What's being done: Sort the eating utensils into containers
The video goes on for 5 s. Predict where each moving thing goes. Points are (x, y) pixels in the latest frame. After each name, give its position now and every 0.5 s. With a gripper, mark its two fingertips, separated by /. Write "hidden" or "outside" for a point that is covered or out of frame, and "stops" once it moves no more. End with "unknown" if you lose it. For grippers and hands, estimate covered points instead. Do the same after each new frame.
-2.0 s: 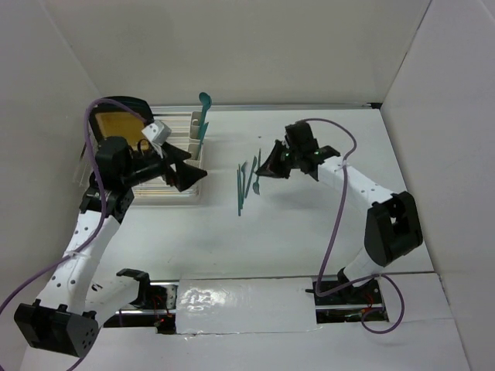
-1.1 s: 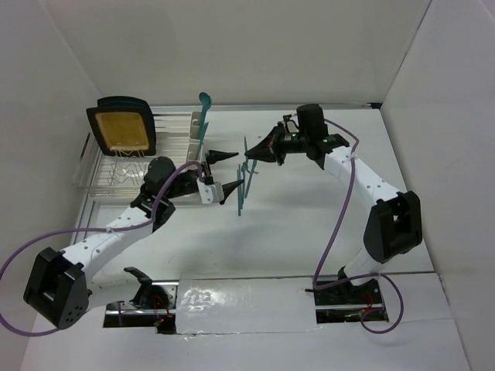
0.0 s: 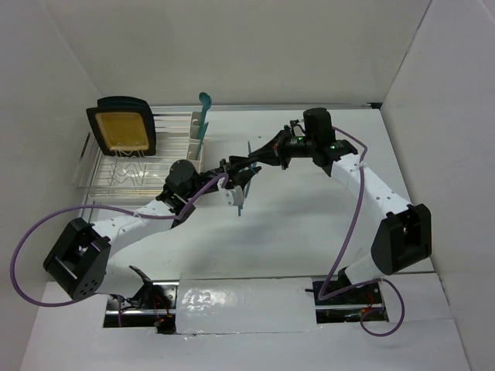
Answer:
teal plastic fork: (250, 159) (249, 157) hidden (185, 89) (189, 106) (183, 111) (186, 138) (191, 154) (192, 167) (193, 174) (196, 175)
robot's left gripper: (259, 158)/(261, 167) (257, 149)/(259, 157) (212, 58)/(220, 65) (189, 76)/(196, 79) (193, 92)/(200, 94) (183, 97)/(191, 99) (190, 126)/(196, 129) (196, 141)/(203, 144) (190, 136)/(207, 144) (171, 122)/(195, 133) (170, 128)/(194, 138)
robot's right gripper: (249, 157)/(249, 157) (258, 145)/(265, 165) (286, 133)/(301, 149) (286, 141)/(304, 153) (283, 142)/(302, 154) (282, 145)/(301, 156) (276, 150)/(295, 161) (268, 155)/(289, 165) (251, 158)/(266, 161) (238, 168)/(249, 168) (243, 169)/(243, 169)

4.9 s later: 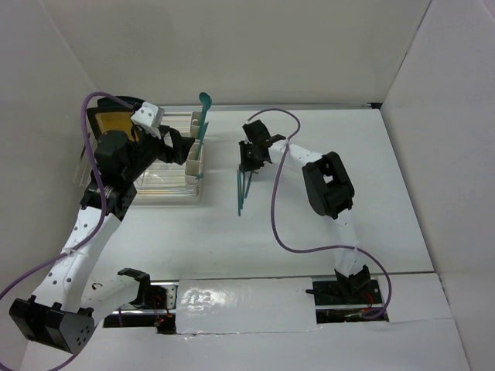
teal plastic fork: (244, 180) (240, 147) (240, 131) (218, 128) (213, 117) (203, 133) (196, 145) (197, 150) (198, 157) stops
robot's left gripper: (170, 127)/(194, 137) (170, 119)/(195, 128) (191, 120)/(210, 132) (216, 129)/(230, 142) (225, 126)/(226, 127) (201, 115)/(202, 116) (206, 145)/(207, 146) (204, 153)/(207, 157) (196, 136)/(208, 150) (158, 102)/(183, 113) (154, 113)/(179, 121)
robot's right gripper: (241, 170)/(245, 170) (241, 152)/(241, 152) (238, 116)/(238, 116) (216, 110)/(216, 110) (209, 110)/(221, 106) (263, 97)/(285, 101) (263, 140)/(286, 147) (260, 150)/(283, 155) (256, 161)/(278, 162) (251, 175)/(264, 171) (252, 179)/(260, 176)

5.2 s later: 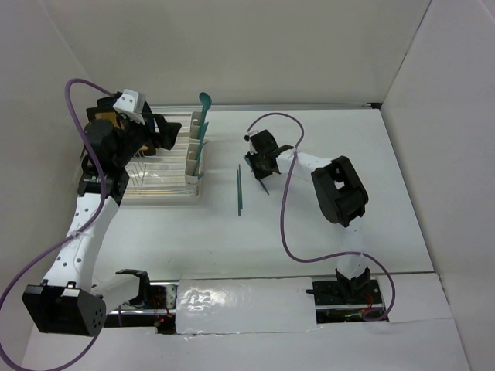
teal plastic knife: (256, 175) (252, 166) (234, 129) (219, 127) (207, 120) (177, 91) (197, 110) (193, 113) (191, 119) (195, 136) (201, 143)
robot's left gripper: (154, 114)/(180, 123) (171, 105)/(194, 108) (207, 114)/(226, 111) (220, 115)/(232, 113) (223, 107)/(223, 107) (189, 70)/(190, 70) (211, 95)/(211, 95) (209, 98)/(209, 98) (206, 101)/(206, 101) (203, 112)/(209, 117) (189, 93)/(206, 104)
robot's right gripper: (257, 177)/(258, 177) (253, 167)/(253, 167) (234, 134)/(234, 134) (222, 131)/(222, 131) (217, 114)/(230, 113) (272, 97)/(293, 102) (266, 116)/(287, 120) (269, 114)/(289, 119) (268, 115)/(288, 120) (251, 127)/(273, 130) (243, 163)/(258, 164)

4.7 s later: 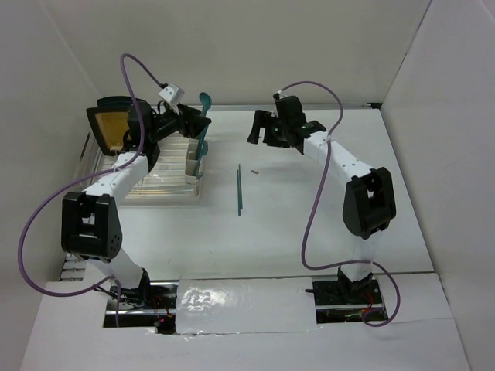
teal chopstick: (241, 186) (241, 186) (242, 186) (253, 187) (247, 166) (233, 138) (220, 122) (199, 100) (185, 89) (191, 103) (197, 116)
robot's left gripper: (200, 111)/(210, 119) (170, 75)/(194, 86) (155, 97)/(181, 107) (156, 105)/(183, 115) (180, 107)/(203, 112) (207, 110)/(226, 113) (227, 103)/(231, 103) (196, 60)/(196, 60) (201, 69)/(201, 69) (214, 101)/(214, 101) (193, 89)/(212, 102)
robot's right gripper: (248, 140)/(270, 143) (240, 184)/(250, 183) (241, 191)/(246, 190) (244, 187)/(244, 187) (251, 172)/(251, 172) (234, 136)/(234, 136) (220, 129)/(220, 129) (252, 91)/(273, 94) (259, 132)/(280, 134) (248, 147)/(269, 146) (239, 179)/(258, 177)

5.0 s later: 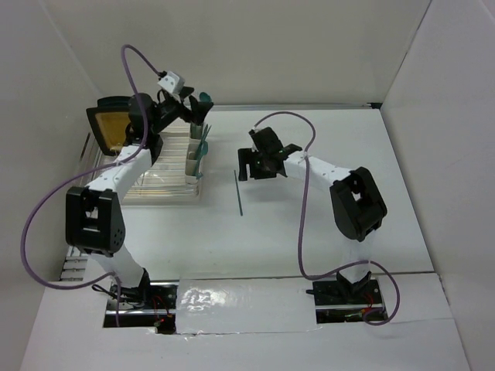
teal chopstick: (238, 192) (238, 192) (242, 192) (243, 167) (235, 144) (220, 134) (197, 107) (181, 88) (187, 94) (193, 106) (198, 117)
robot's left gripper: (193, 89)/(212, 102) (139, 75)/(171, 88) (142, 116)/(171, 127) (165, 114)/(188, 114) (206, 116)/(224, 113) (229, 119)/(237, 118) (234, 114)/(234, 114) (184, 53)/(184, 53) (199, 76)/(200, 76) (203, 99)/(203, 99) (189, 83)/(207, 92)
robot's right gripper: (239, 179)/(258, 177) (233, 199)/(247, 197) (244, 197)/(244, 197) (258, 175)/(258, 175) (238, 153)/(238, 153) (227, 151)/(227, 151) (223, 136)/(243, 135) (281, 126)/(304, 132) (282, 130)/(306, 136) (293, 121)/(317, 129) (297, 116)/(321, 125)

